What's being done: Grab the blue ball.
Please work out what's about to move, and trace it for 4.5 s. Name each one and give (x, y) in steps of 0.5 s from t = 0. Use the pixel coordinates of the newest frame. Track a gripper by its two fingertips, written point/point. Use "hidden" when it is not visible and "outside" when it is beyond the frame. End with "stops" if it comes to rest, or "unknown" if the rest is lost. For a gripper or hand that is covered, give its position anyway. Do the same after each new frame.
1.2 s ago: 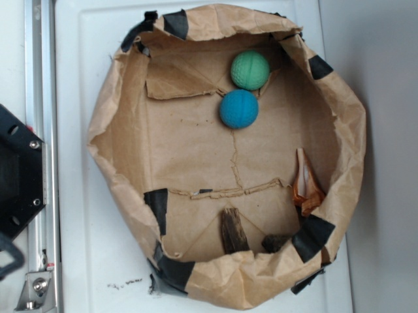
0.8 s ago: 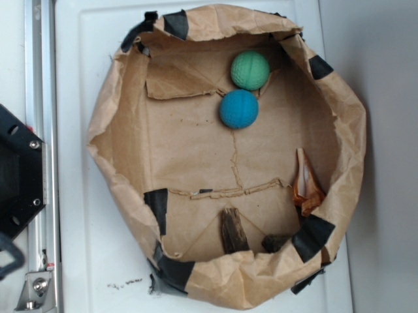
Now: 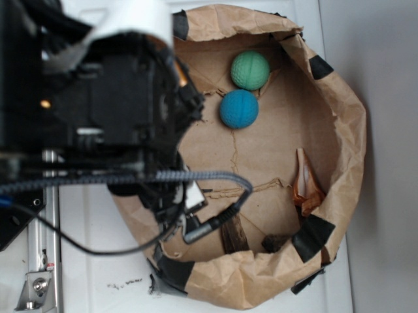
black robot gripper: (173, 176)/(167, 104) (220, 151)/(214, 80) (228, 137)/(221, 70) (236, 124)/(228, 61) (243, 108)/(232, 49) (241, 109)/(230, 51) (243, 114)/(231, 57) (245, 122)/(234, 66) (234, 121)/(225, 68) (219, 121)/(213, 66)

